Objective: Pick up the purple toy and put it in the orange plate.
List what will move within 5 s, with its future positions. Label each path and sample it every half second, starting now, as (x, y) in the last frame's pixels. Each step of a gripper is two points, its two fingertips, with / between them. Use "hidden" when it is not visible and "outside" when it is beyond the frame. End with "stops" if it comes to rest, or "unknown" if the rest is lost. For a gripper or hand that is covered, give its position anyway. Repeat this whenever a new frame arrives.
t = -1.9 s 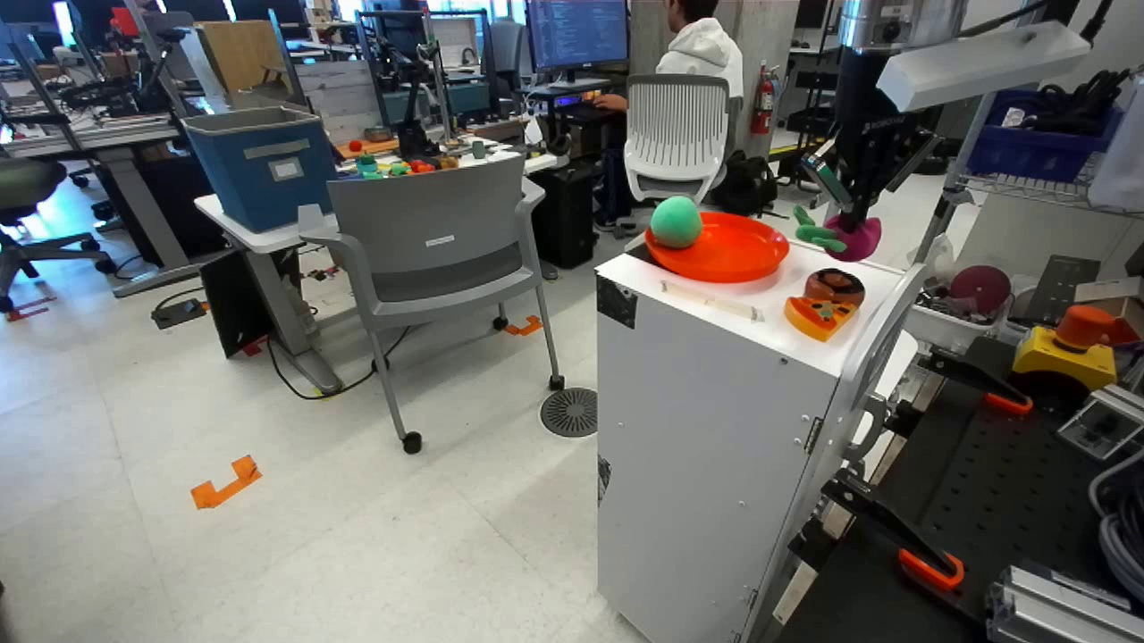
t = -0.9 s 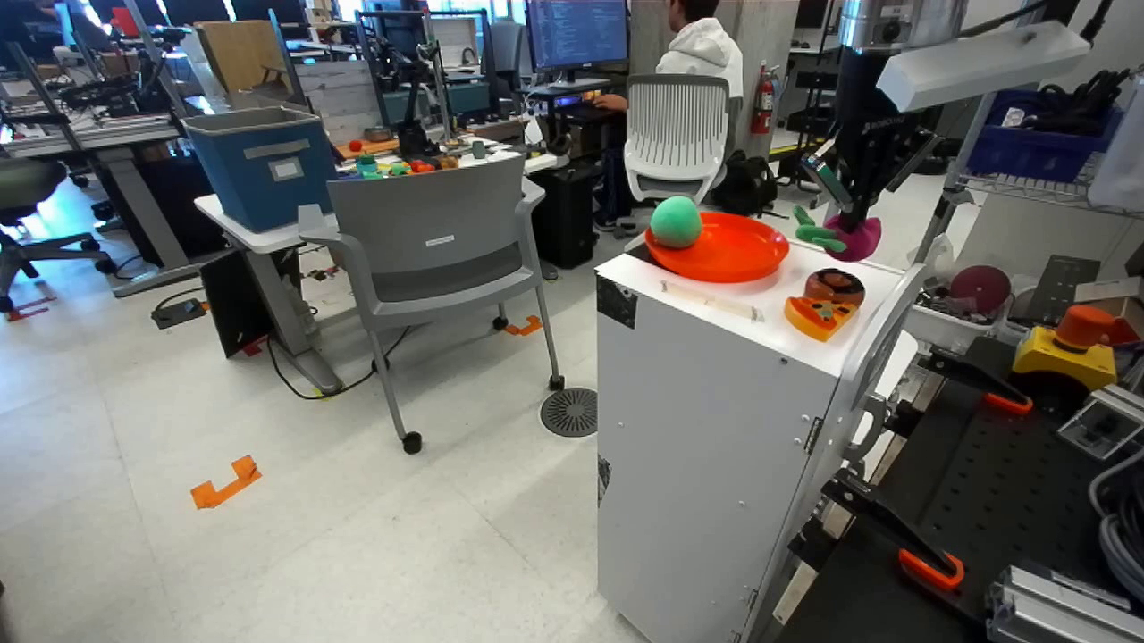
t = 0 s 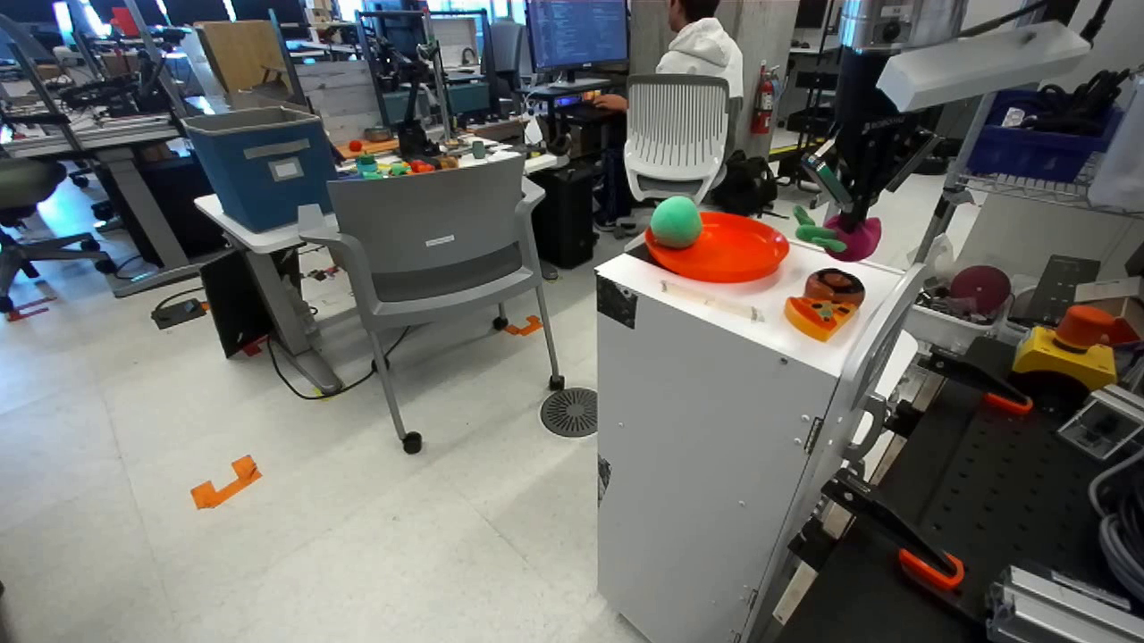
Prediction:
purple plush radish with green leaves: (844, 238) (844, 238) (844, 238) (844, 238) (844, 238) (844, 238) (841, 234) (838, 230) (840, 229) (835, 217) (816, 179)
gripper: (850, 227)/(848, 228) (850, 227)/(848, 228) (850, 227)/(848, 228) (850, 227)/(848, 228) (851, 227)/(848, 228) (851, 227)/(849, 228) (848, 226)/(846, 226) (844, 222)/(842, 222) (846, 221)/(843, 221) (842, 210)/(840, 210) (823, 167)/(821, 167)

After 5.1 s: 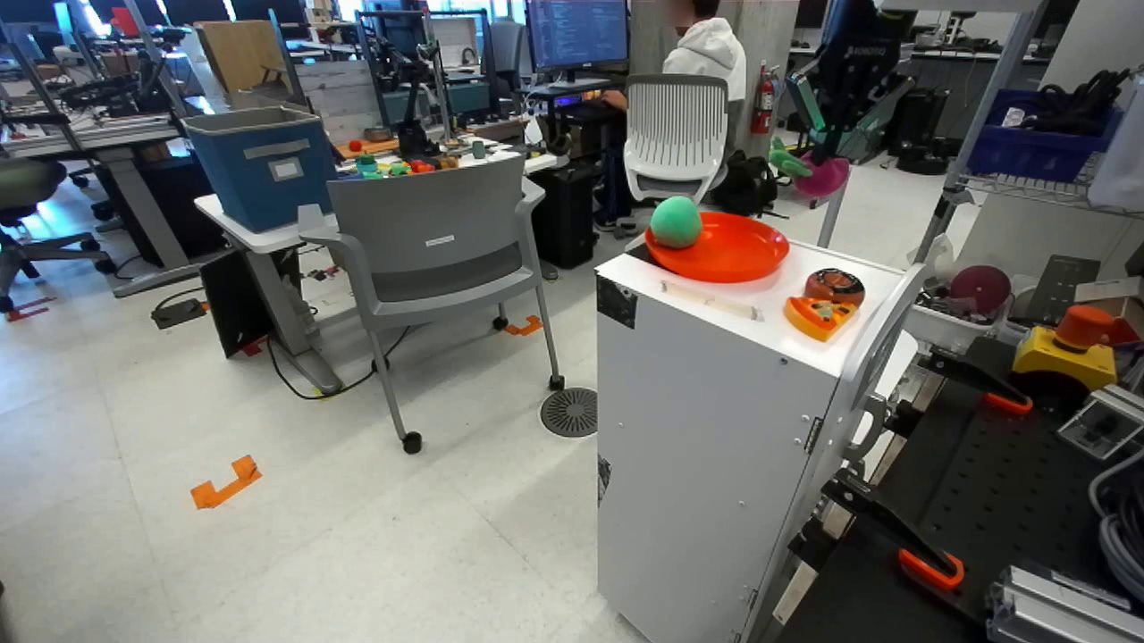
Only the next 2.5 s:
purple plush radish with green leaves: (813, 173) (800, 172) (783, 171) (747, 232) stops
gripper: (821, 164)/(819, 164) (808, 163)/(806, 164) (790, 158)/(788, 158) (796, 159)/(766, 161) (816, 148)/(750, 154) (818, 148)/(749, 154)

